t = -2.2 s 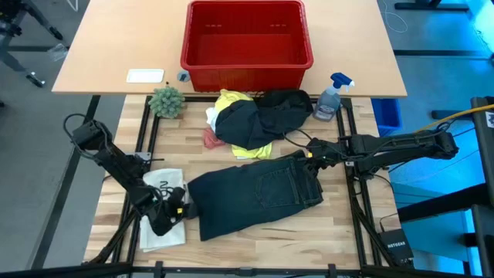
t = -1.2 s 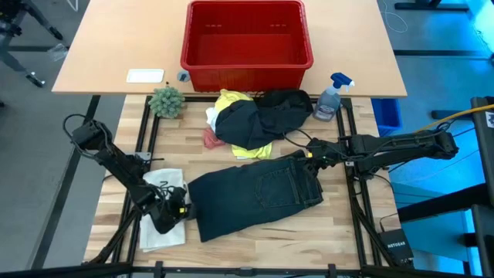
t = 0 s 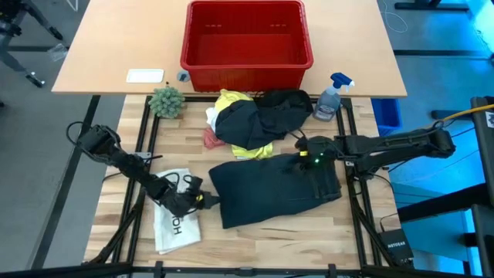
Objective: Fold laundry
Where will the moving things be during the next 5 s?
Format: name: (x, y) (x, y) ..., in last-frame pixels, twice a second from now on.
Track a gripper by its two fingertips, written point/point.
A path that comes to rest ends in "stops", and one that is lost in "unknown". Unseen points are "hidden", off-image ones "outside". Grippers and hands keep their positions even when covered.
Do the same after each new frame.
dark blue jeans: (272, 188) (276, 185) (277, 184) (277, 184) (276, 184) (277, 184) (265, 191) (243, 196) (245, 195) (248, 193) (255, 194)
robot's left gripper: (224, 199)/(224, 199) (231, 192)/(231, 192) (231, 189)/(232, 189) (231, 188)/(234, 188) (230, 189)/(235, 188) (235, 191)/(235, 191) (223, 198)/(223, 198) (206, 191)/(206, 191) (211, 188)/(211, 189) (216, 178)/(216, 178) (237, 175)/(237, 176)
robot's right gripper: (284, 171)/(289, 163) (260, 183)/(263, 177) (256, 186)/(259, 181) (256, 189)/(259, 184) (255, 189)/(258, 184) (254, 188)/(257, 183) (266, 173)/(270, 167) (280, 191)/(283, 186) (262, 198)/(262, 198) stops

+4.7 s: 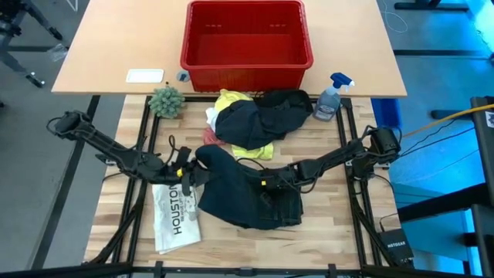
dark blue jeans: (249, 192) (259, 195) (259, 195) (259, 195) (260, 196) (266, 197) (272, 196) (278, 196) (283, 196) stops
robot's left gripper: (219, 174)/(219, 174) (246, 179)/(246, 179) (242, 188)/(242, 188) (245, 180)/(245, 180) (245, 182)/(245, 182) (260, 184)/(261, 185) (285, 186)/(285, 186) (298, 185)/(298, 185) (302, 183)/(303, 186) stops
robot's right gripper: (262, 201)/(262, 201) (263, 201)/(263, 201) (253, 200)/(253, 200) (244, 203)/(244, 203) (272, 181)/(272, 181) (289, 168)/(289, 168) (295, 166)/(295, 166) (306, 164)/(306, 164) (307, 162)/(307, 162) (313, 155)/(313, 155) (301, 159)/(301, 159)

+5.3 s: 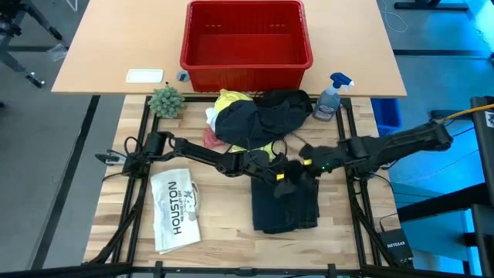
dark blue jeans: (285, 198) (285, 199) (285, 199) (300, 220) (301, 220) (306, 225) stops
robot's left gripper: (302, 183)/(303, 188) (293, 203)/(293, 209) (264, 208)/(266, 217) (280, 217)/(280, 226) (274, 211)/(275, 220) (280, 220)/(281, 228) (280, 217)/(281, 225) (280, 216)/(279, 225) (244, 166)/(248, 177) (235, 142)/(238, 153) (234, 146)/(235, 154)
robot's right gripper: (295, 176)/(295, 176) (302, 183)/(302, 183) (295, 201)/(295, 201) (317, 227)/(317, 227) (302, 211)/(302, 211) (322, 229)/(322, 229) (315, 223)/(315, 223) (310, 212)/(310, 212) (294, 171)/(298, 165) (290, 115)/(298, 111) (291, 110)/(297, 104)

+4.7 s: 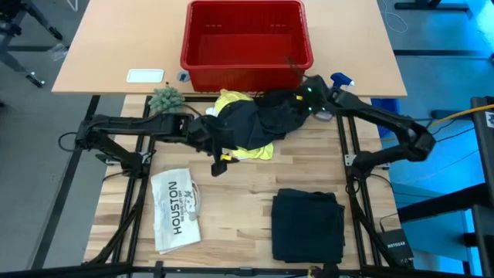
black shorts: (262, 119) (262, 119) (261, 119) (259, 120) (255, 122) (256, 132) (259, 169) (259, 173) stops
robot's left gripper: (237, 149)/(238, 159) (230, 143)/(232, 150) (230, 145)/(232, 152) (230, 141)/(232, 149) (237, 131)/(238, 138) (222, 112)/(222, 122) (234, 144)/(233, 151) (237, 146)/(240, 151) (234, 151)/(237, 155) (239, 151)/(243, 155) (241, 152)/(241, 153)
robot's right gripper: (287, 111)/(294, 106) (292, 110)/(298, 104) (290, 117)/(295, 112) (289, 118)/(289, 118) (273, 102)/(273, 102) (275, 107)/(275, 107) (274, 167)/(274, 167) (272, 193)/(272, 193) (270, 189)/(270, 189) stops

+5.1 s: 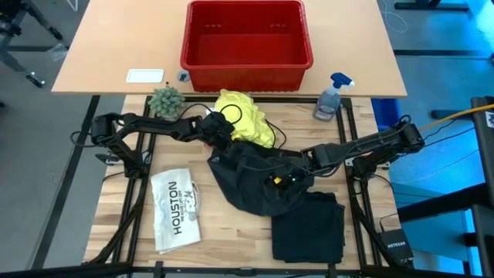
black shorts: (259, 177) (259, 177) (259, 177) (259, 177) (259, 177) (257, 168) (238, 143) (224, 133) (225, 152) (226, 168) (227, 167)
robot's left gripper: (241, 153)/(241, 153) (238, 146)/(238, 146) (236, 152)/(240, 155) (237, 158)/(245, 160) (244, 160)/(244, 160) (232, 140)/(232, 140) (189, 106)/(189, 106) (190, 120)/(190, 120) (188, 172)/(188, 172) (195, 189)/(195, 189) (202, 184)/(202, 184)
robot's right gripper: (268, 185)/(268, 185) (263, 176)/(263, 176) (264, 174)/(264, 174) (264, 174)/(264, 174) (263, 171)/(263, 171) (261, 164)/(261, 164) (262, 120)/(262, 120) (259, 130)/(259, 130) (260, 170)/(260, 169) (270, 163)/(275, 154) (262, 162)/(268, 153)

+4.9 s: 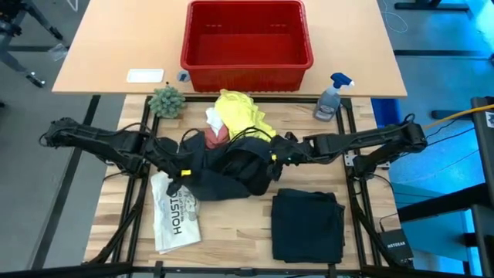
black shorts: (226, 168) (228, 166) (223, 144) (211, 129) (205, 122) (214, 128) (223, 162) (224, 178) (224, 185) stops
robot's left gripper: (200, 185)/(200, 185) (202, 179)/(202, 179) (173, 124)/(173, 124) (156, 118)/(156, 118) (138, 83)/(138, 83) (156, 121)/(156, 121) (183, 191)/(183, 191) (186, 219)/(186, 219) (186, 231)/(186, 231) (188, 228)/(188, 228) (200, 221)/(200, 221)
robot's right gripper: (264, 161)/(270, 152) (266, 153)/(268, 151) (265, 97)/(265, 97) (261, 88)/(261, 88) (269, 63)/(269, 63) (266, 94)/(266, 94) (265, 182)/(265, 182) (273, 202)/(273, 202) (275, 215)/(275, 210) (248, 196)/(249, 188) (245, 209)/(245, 209)

